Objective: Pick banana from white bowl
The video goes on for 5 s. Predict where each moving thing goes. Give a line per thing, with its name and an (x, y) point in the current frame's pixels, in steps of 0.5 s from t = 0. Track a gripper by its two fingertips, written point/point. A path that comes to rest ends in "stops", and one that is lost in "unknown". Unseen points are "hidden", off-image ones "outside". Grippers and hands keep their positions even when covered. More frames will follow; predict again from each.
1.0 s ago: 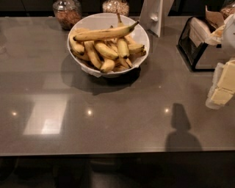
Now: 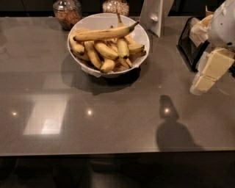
robot gripper: (196, 92)/(192, 30) (175, 75)/(172, 17) (154, 62)/(150, 7) (137, 56)/(132, 5) (129, 54)/(124, 4) (125, 54)/(120, 5) (120, 54)/(115, 8) (116, 50)/(113, 18) (113, 41)/(111, 25) (113, 36)/(111, 26) (112, 36)/(111, 26)

